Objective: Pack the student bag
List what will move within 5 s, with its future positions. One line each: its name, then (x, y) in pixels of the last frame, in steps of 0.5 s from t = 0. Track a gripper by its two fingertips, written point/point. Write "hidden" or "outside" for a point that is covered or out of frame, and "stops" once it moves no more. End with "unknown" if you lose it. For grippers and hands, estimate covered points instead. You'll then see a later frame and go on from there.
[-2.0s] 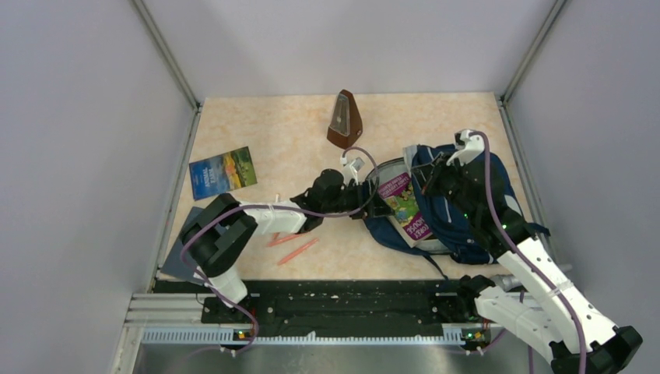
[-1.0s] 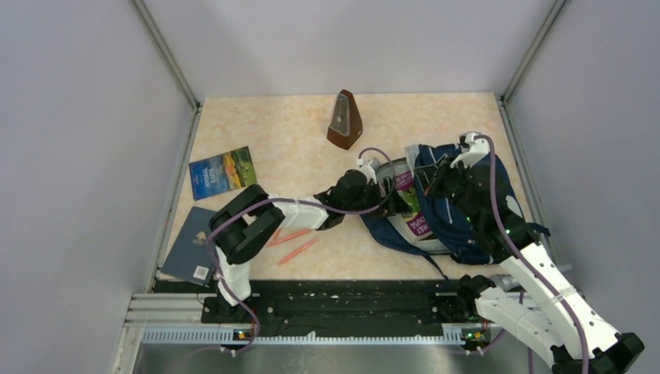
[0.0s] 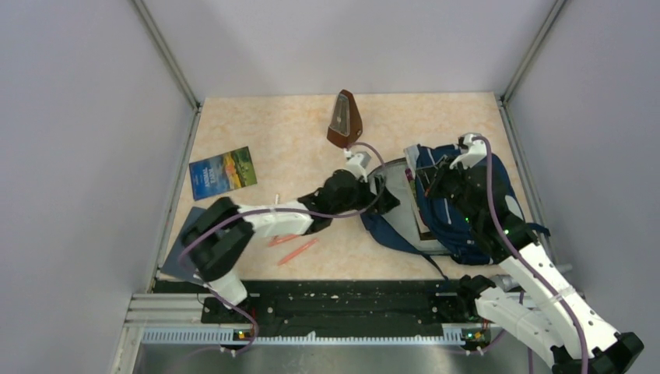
navy blue backpack: (444, 206) (443, 206) (443, 206) (443, 206) (437, 202) (420, 191) (403, 181) (395, 178) stops
brown wooden metronome: (344, 121) (344, 121) (344, 121) (344, 121) (343, 121) (340, 121) (336, 121) (330, 123) stops
robot's left gripper: (379, 199)/(398, 201) (336, 188)/(357, 186) (349, 193)/(365, 188) (356, 185)/(371, 180) (370, 182)/(378, 181) (366, 187)/(366, 187) (344, 207)/(344, 207) (362, 223)/(362, 223) (340, 206)/(359, 213) (282, 197)/(306, 197) (283, 202)/(306, 202)
robot's right gripper: (419, 168)/(419, 168) (402, 176)/(402, 176) (384, 187)/(386, 187) (403, 178)/(433, 180) (437, 194)/(465, 206) (438, 202)/(444, 204) (408, 176)/(408, 176) (392, 162)/(406, 163) (378, 182)/(399, 179) (346, 209)/(359, 202) (348, 203)/(348, 203)

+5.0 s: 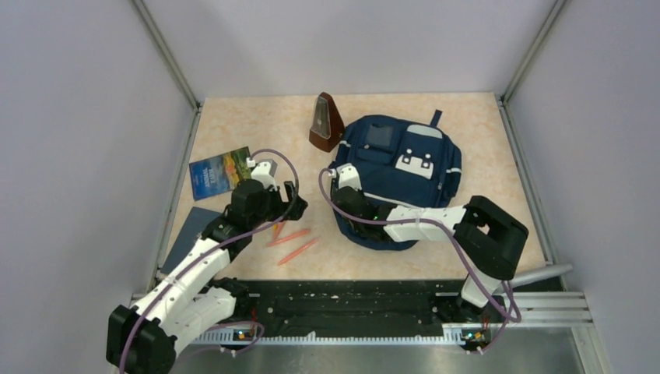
navy blue backpack: (396, 181) (409, 184) (409, 184) (410, 182) (410, 185) (409, 190) (408, 195) stops
robot's left gripper: (283, 202)/(306, 202) (309, 210)/(327, 214) (325, 214)/(340, 218) (317, 211)/(334, 213) (320, 214)/(337, 218) (340, 218)/(353, 229) (347, 218)/(356, 226) (354, 218)/(363, 225) (354, 221)/(363, 229) (358, 218)/(366, 224) (365, 223)/(365, 223)
robot's right gripper: (348, 203)/(348, 203) (391, 212)/(391, 212) (368, 215)/(388, 207) (357, 213)/(375, 204) (377, 212)/(377, 212) (376, 221)/(376, 221) (381, 222)/(381, 222) (384, 226)/(384, 226) stops

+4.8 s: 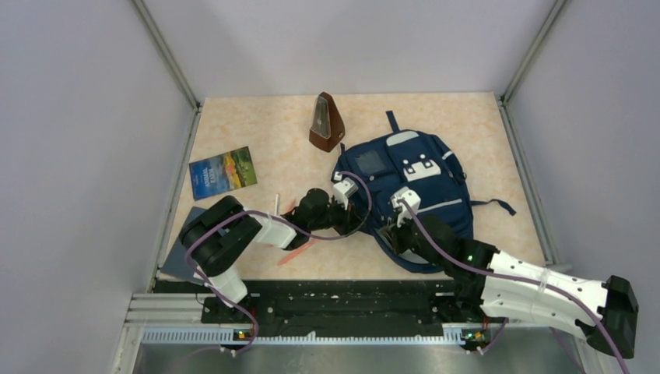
navy blue backpack: (407, 197) (407, 197) (408, 197) (407, 197) (403, 197) (397, 196) stops
robot's left gripper: (365, 223)/(366, 223) (363, 226)/(363, 226) (362, 227)/(362, 227) (364, 232)/(364, 232) (360, 233)/(360, 233) (352, 231)/(352, 231) stops
robot's right gripper: (381, 228)/(381, 228) (378, 237)/(381, 235) (371, 246)/(385, 236) (384, 240)/(384, 240) (366, 231)/(366, 231) (354, 227)/(361, 223) (366, 236)/(382, 225) (373, 253)/(389, 242) (386, 250)/(386, 250) (371, 239)/(371, 239) (355, 228)/(360, 224)

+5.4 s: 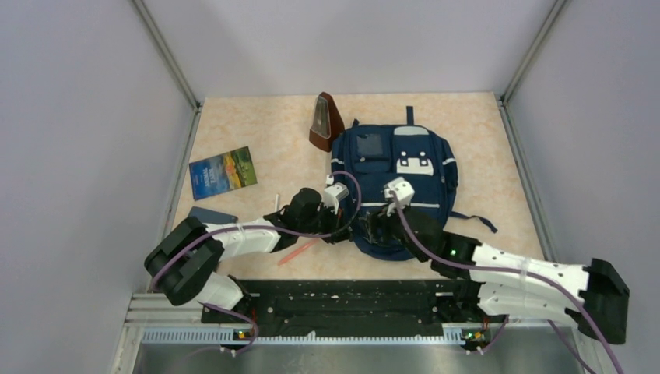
navy blue backpack: (394, 190) (394, 190) (393, 190) (390, 189) (382, 188) (374, 188) (368, 192) stops
robot's left gripper: (352, 236)/(352, 236) (352, 236)/(352, 236) (352, 236)/(352, 236) (351, 238)/(351, 238) (353, 243)/(353, 243) (363, 254)/(363, 254) (381, 261)/(381, 261) (374, 248)/(386, 253) (336, 231)/(354, 234) (315, 230)/(335, 228) (327, 229)/(333, 228)
robot's right gripper: (362, 216)/(382, 206) (428, 201)/(450, 209) (432, 217)/(447, 226) (427, 222)/(427, 222) (419, 220)/(419, 220) (417, 216)/(417, 216) (421, 213)/(421, 213) (418, 214)/(428, 220) (414, 219)/(430, 223) (397, 229)/(413, 230) (378, 255)/(386, 253)

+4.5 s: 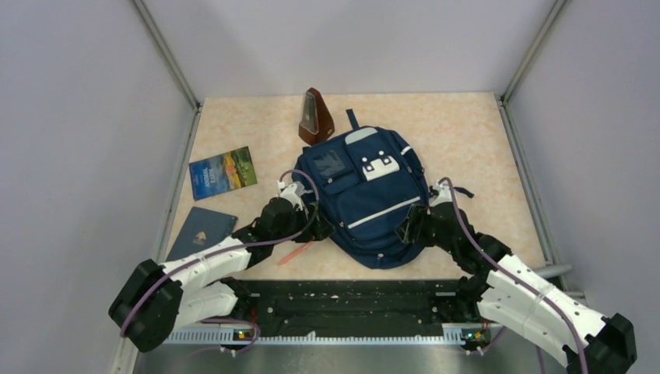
navy blue backpack: (364, 195) (364, 195) (364, 195) (364, 195) (364, 194) (363, 190) (360, 188) (353, 185) stops
robot's left gripper: (315, 230)/(334, 228) (327, 229)/(333, 228) (330, 228)/(330, 228) (330, 228)/(330, 228) (330, 228)/(330, 228) (328, 223)/(328, 223) (321, 213)/(321, 213) (305, 204)/(305, 204) (284, 186)/(299, 185) (331, 209)/(342, 222) (359, 225)/(367, 242)
robot's right gripper: (397, 228)/(413, 229) (378, 254)/(387, 253) (372, 258)/(382, 257) (373, 260)/(382, 260) (375, 254)/(381, 255) (380, 250)/(380, 250) (387, 246)/(387, 246) (388, 244)/(388, 244) (384, 239)/(384, 239) stops

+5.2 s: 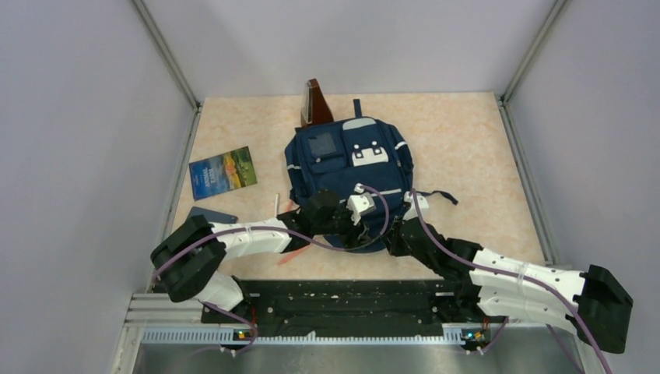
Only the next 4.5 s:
robot's left gripper: (364, 225)/(372, 241) (372, 238)/(372, 238) (366, 234)/(366, 234) (349, 228)/(349, 228) (339, 228)/(339, 228) (332, 230)/(332, 230) (330, 230)/(330, 230) (329, 235)/(335, 242) (321, 203)/(340, 218) (300, 192)/(323, 203)
robot's right gripper: (384, 237)/(384, 237) (386, 238)/(386, 238) (387, 231)/(387, 231) (403, 216)/(403, 216) (409, 208)/(409, 208) (410, 202)/(410, 202) (410, 198)/(410, 198) (414, 182)/(428, 185) (403, 178)/(417, 179) (387, 175)/(397, 175)

